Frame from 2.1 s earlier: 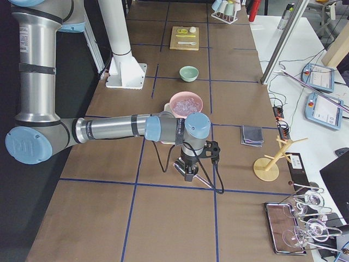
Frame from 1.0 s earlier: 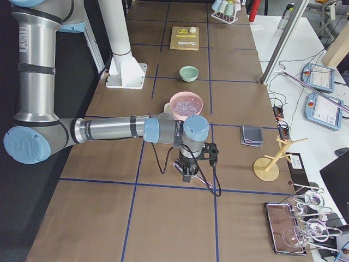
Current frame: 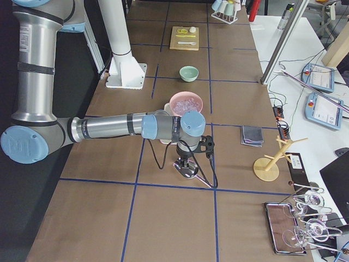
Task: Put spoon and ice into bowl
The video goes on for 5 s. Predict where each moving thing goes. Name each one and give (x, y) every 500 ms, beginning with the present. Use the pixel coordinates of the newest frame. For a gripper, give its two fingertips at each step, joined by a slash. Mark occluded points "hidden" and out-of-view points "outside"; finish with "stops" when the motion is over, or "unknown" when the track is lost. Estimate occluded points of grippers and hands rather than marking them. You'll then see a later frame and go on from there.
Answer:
white plastic spoon: (187, 43) (187, 43) (187, 43) (187, 43) (187, 43) (187, 45) (187, 50) (187, 55) (186, 62) (185, 69) (184, 71)
robot's left gripper: outside outside/(193, 3) (192, 22)/(190, 26) (189, 38)/(187, 43) (188, 40)/(186, 45) (187, 42)/(187, 44) (188, 43)/(188, 44) (188, 53)/(188, 54) (188, 66)/(188, 67) (188, 67)/(189, 69) (188, 61)/(189, 66)
robot's right gripper: (182, 151)/(183, 170) (182, 148)/(183, 166) (182, 148)/(183, 166) (183, 148)/(183, 166) (183, 147)/(184, 165) (183, 146)/(184, 164) (183, 146)/(184, 164) (183, 146)/(184, 164) (183, 146)/(184, 164) (183, 146)/(184, 164) (183, 139)/(184, 157)

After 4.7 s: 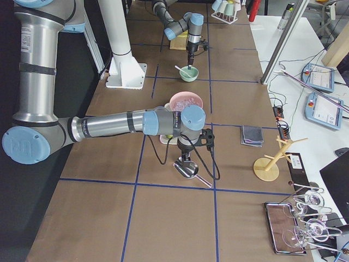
clear ice cube: (184, 106) (184, 106) (184, 106) (184, 106) (184, 106) (185, 105) (186, 104) (186, 99) (186, 89) (186, 78) (186, 72)
robot's left gripper: (188, 66)/(189, 69) (188, 56)/(188, 61) (186, 44)/(186, 48) (185, 41)/(186, 45) (185, 41)/(186, 45) (185, 41)/(186, 45) (185, 41)/(186, 45) (185, 40)/(186, 45) (185, 35)/(186, 39) (185, 32)/(186, 36) (185, 29)/(186, 33)
robot's right gripper: (183, 145)/(184, 163) (184, 130)/(185, 147) (190, 102)/(189, 116) (185, 94)/(184, 105) (184, 98)/(185, 108) (184, 103)/(186, 111) (184, 107)/(185, 109) (185, 89)/(186, 92) (186, 69)/(185, 72) (188, 68)/(187, 71) (190, 64)/(188, 73)

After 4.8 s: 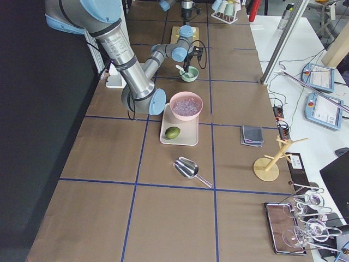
robot's left gripper: (185, 32)/(186, 35) (185, 22)/(185, 26) (189, 6)/(186, 10) outside outside outside outside stops
robot's right gripper: (188, 66)/(187, 72) (193, 70)/(190, 81) (194, 97)/(194, 111) (187, 141)/(191, 158) (179, 165)/(183, 184) (177, 166)/(181, 185) (179, 166)/(183, 185) (179, 168)/(182, 188) stops

